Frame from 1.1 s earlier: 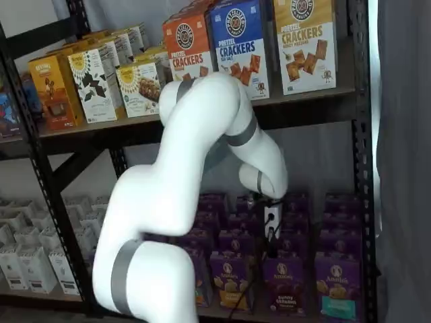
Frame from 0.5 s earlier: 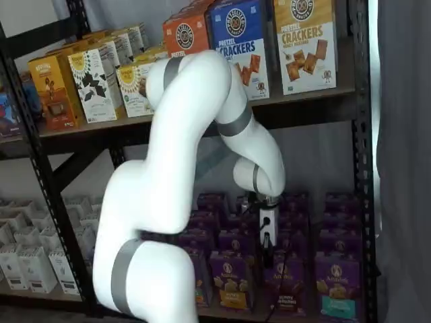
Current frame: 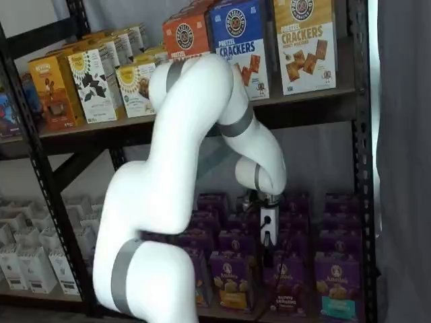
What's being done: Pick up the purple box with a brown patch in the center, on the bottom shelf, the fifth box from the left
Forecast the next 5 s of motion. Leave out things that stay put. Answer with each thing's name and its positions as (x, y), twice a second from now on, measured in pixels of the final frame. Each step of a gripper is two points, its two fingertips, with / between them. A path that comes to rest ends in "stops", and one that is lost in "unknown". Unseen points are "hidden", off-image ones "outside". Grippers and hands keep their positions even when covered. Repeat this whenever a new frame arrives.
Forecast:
purple box with brown patch: (284, 284) (284, 284) (284, 284) (284, 284) (284, 284) (284, 284) (284, 284) (283, 284) (278, 285) (269, 286) (253, 286)
gripper: (268, 264)/(272, 244) (271, 262)/(274, 243) (277, 264)/(280, 245) (280, 267)/(283, 248) (280, 271)/(283, 253) (280, 271)/(282, 257) (280, 269)/(281, 260) (281, 269)/(281, 261) (275, 270)/(276, 263) (267, 272)/(269, 264) (250, 269)/(252, 261)

